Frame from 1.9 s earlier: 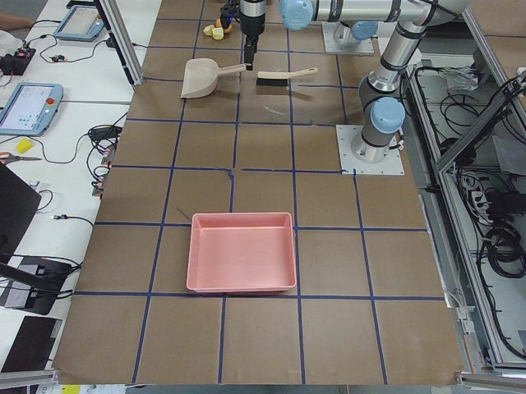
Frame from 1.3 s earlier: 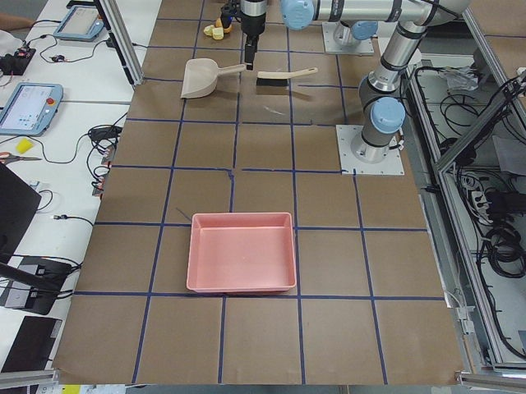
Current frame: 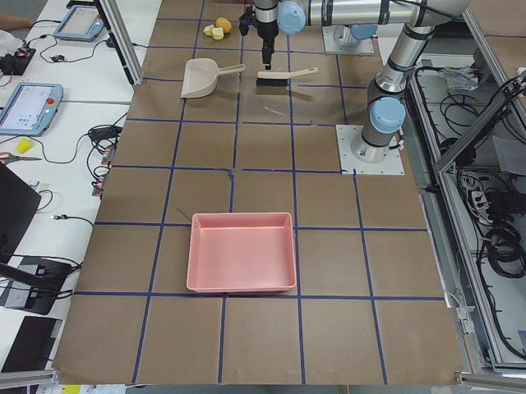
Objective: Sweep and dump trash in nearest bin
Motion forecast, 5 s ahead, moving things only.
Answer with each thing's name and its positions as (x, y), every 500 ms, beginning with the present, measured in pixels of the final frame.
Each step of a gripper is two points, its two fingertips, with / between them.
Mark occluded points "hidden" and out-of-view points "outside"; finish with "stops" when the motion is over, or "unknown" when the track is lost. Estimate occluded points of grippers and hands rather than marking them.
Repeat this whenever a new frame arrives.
beige hand brush with black bristles: (281, 77) (281, 77) (281, 77) (281, 77) (281, 77) (281, 77) (281, 77) (279, 72) (277, 62) (277, 51) (268, 57)
robot's left gripper: (269, 70)/(271, 55) (280, 74)/(282, 61) (288, 74)/(290, 62) (295, 76)/(298, 64) (300, 81)/(302, 69) (302, 80)/(304, 69) (302, 80)/(304, 72) (300, 77)/(301, 73) (299, 69)/(300, 65) (302, 55)/(302, 51) (288, 53)/(289, 49)
robot's right gripper: outside outside outside outside outside outside outside outside outside (239, 7)/outside (240, 40)/(239, 30)

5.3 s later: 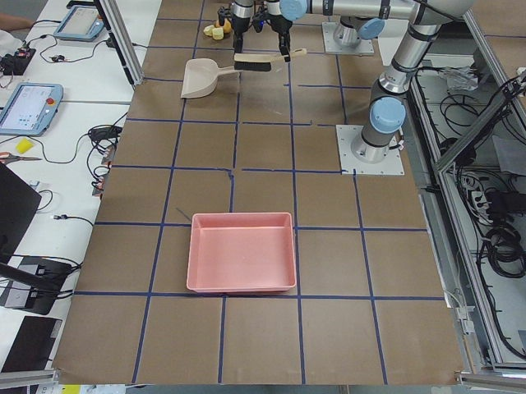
beige hand brush with black bristles: (262, 61) (266, 71) (268, 78) (268, 77) (268, 77) (263, 75) (255, 73) (242, 63) (228, 50) (224, 41) (223, 35)
beige dustpan: (204, 77) (204, 77) (204, 77) (203, 76) (202, 75) (204, 54) (206, 23) (212, 7) (219, 0) hidden hidden
robot's left gripper: (288, 63)/(289, 59) (292, 73)/(292, 69) (295, 74)/(295, 70) (295, 73)/(294, 69) (295, 73)/(294, 69) (295, 73)/(295, 68) (283, 74)/(283, 69) (267, 65)/(267, 61) (249, 50)/(249, 46) (243, 40)/(243, 36) (246, 35)/(246, 31)
robot's right gripper: (236, 60)/(236, 50) (235, 72)/(234, 61) (233, 76)/(233, 65) (233, 77)/(233, 67) (233, 75)/(232, 71) (228, 46)/(228, 42) (232, 6)/(231, 2) outside outside outside outside

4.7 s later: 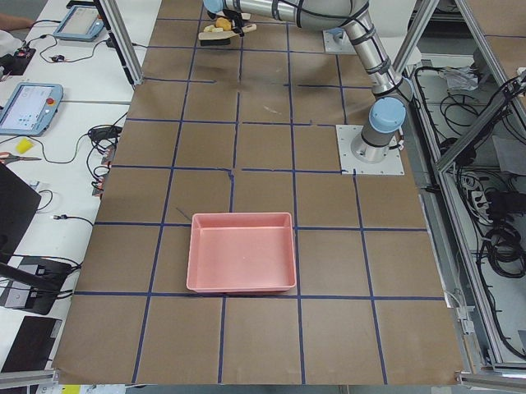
beige hand brush with black bristles: (222, 36) (224, 35) (225, 36) (227, 35) (232, 30) (236, 24) (238, 19) (234, 14) (231, 16) (230, 24) (228, 32)
orange bread roll: (224, 25) (224, 25) (224, 25) (224, 25) hidden hidden hidden (238, 21) stops
yellow sponge piece: (218, 34) (218, 33) (218, 33) (218, 32) hidden hidden hidden (227, 24) stops
robot's left gripper: (243, 37)/(244, 33) (248, 34)/(249, 30) (250, 35)/(251, 31) (247, 36)/(247, 32) (252, 31)/(252, 27) (256, 32)/(256, 28) (261, 21)/(261, 17) (260, 15)/(260, 11) (244, 27)/(244, 22) (240, 40)/(241, 36) (247, 42)/(247, 38)

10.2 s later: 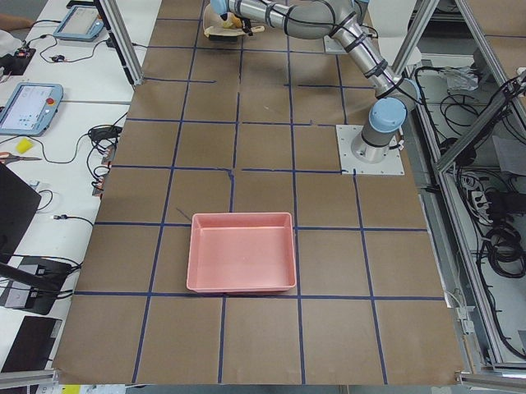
beige hand brush with black bristles: (229, 34) (231, 33) (230, 33) (230, 32) (233, 29) (235, 26) (235, 22) (225, 19) (216, 15) (212, 18) (220, 32)
pale yellow food scrap: (209, 31) (209, 31) (209, 31) (209, 31) (211, 27) (213, 24) (215, 21) (215, 22) (215, 23) (215, 23) hidden
robot's left gripper: (252, 36)/(252, 33) (253, 36)/(253, 32) (252, 36)/(252, 33) (251, 36)/(251, 32) (251, 34)/(252, 30) (253, 32)/(254, 28) (258, 30)/(260, 26) (260, 22)/(262, 18) (245, 18)/(246, 13) (230, 21)/(230, 16) (246, 33)/(245, 28)

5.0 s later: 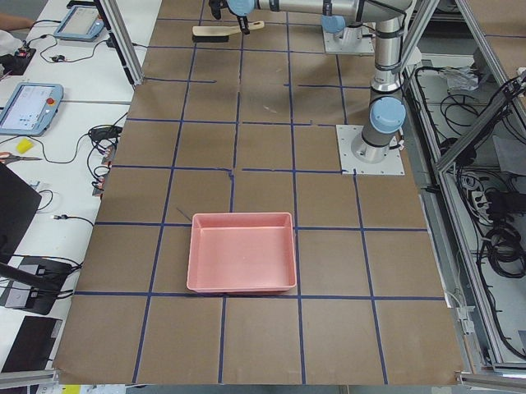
beige hand brush with black bristles: (220, 33) (252, 63) (271, 66) (277, 69) (283, 71) (285, 71) (287, 71) (288, 72) (287, 75) (286, 78) (286, 80)
robot's left gripper: (248, 35)/(247, 30) (280, 65)/(279, 60) (297, 68)/(296, 64) (301, 68)/(300, 64) (307, 71)/(305, 67) (312, 77)/(311, 73) (313, 76)/(312, 72) (312, 74)/(311, 70) (310, 74)/(309, 70) (310, 78)/(309, 74) (310, 79)/(310, 75)

